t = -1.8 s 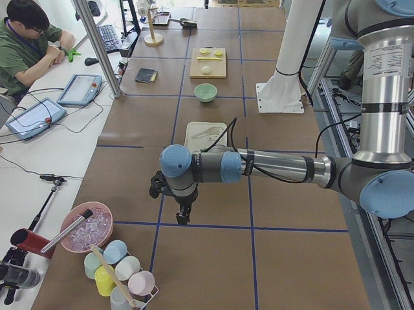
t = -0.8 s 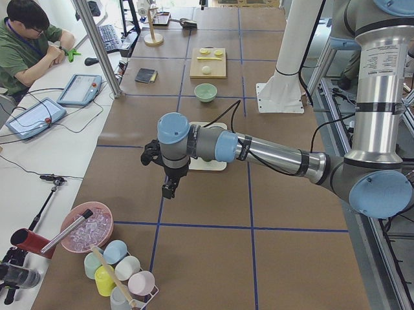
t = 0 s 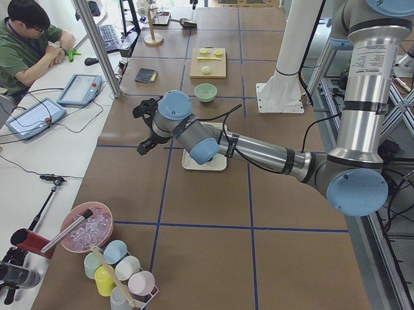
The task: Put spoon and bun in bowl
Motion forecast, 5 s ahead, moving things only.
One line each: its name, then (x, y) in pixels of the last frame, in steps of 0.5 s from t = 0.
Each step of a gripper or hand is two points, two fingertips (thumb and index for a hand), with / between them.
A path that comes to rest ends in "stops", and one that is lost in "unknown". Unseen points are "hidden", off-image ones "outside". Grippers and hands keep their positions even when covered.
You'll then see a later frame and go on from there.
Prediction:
white spoon: hidden hidden hidden hidden (206, 133) (206, 133) (206, 133) (205, 131) (203, 117) (200, 100) (200, 96)
robot's left gripper: (145, 152)/(163, 139) (165, 131)/(176, 116) (178, 143)/(182, 128) (189, 144)/(189, 132) (199, 138)/(197, 128) (202, 140)/(200, 132) (201, 139)/(199, 132) (200, 136)/(200, 134) (200, 124)/(200, 123) (197, 104)/(197, 103) (195, 92)/(195, 92)

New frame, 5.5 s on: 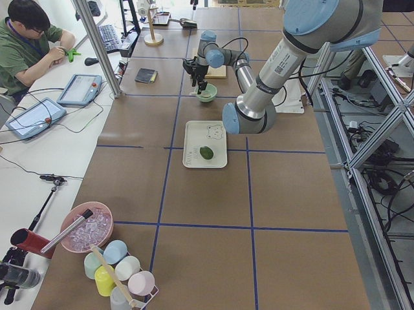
round white bun: hidden hidden hidden hidden (206, 70) (206, 70) (206, 70) (206, 70) (205, 70) (204, 71) (203, 78)
robot's left gripper: (198, 94)/(194, 88) (197, 96)/(196, 86) (168, 115)/(178, 105) (148, 172)/(163, 157) (172, 220)/(181, 197) (183, 222)/(190, 199) (183, 220)/(190, 197) stops
robot's right gripper: (195, 10)/(192, 4) (194, 8)/(191, 3) (191, 10)/(186, 5) (189, 19)/(186, 15) (197, 32)/(194, 26) (205, 57)/(202, 50) (208, 68)/(206, 61) (209, 70)/(207, 65) (207, 69)/(207, 68) (205, 70)/(204, 69) (205, 78)/(205, 77)

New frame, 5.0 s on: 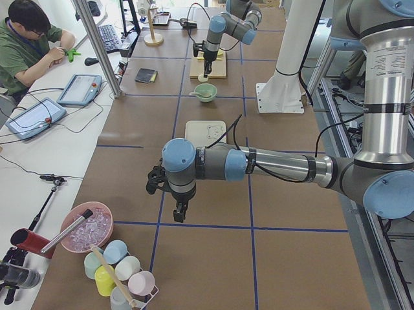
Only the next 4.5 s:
round white bun: (202, 77) (206, 88) (208, 92) stops
hand on the left: (59, 48)/(65, 52) (57, 46)/(63, 49) (56, 46)/(62, 49) (58, 47)/(63, 50) (59, 48)/(64, 52) (40, 37)/(40, 37) (30, 35)/(31, 33) (26, 38)/(30, 36) stops
robot's right gripper: (205, 77)/(204, 76) (208, 84)/(207, 80) (197, 70)/(194, 61) (181, 35)/(176, 27) (186, 12)/(182, 5) (201, 8)/(199, 1) (206, 7)/(205, 1) stops

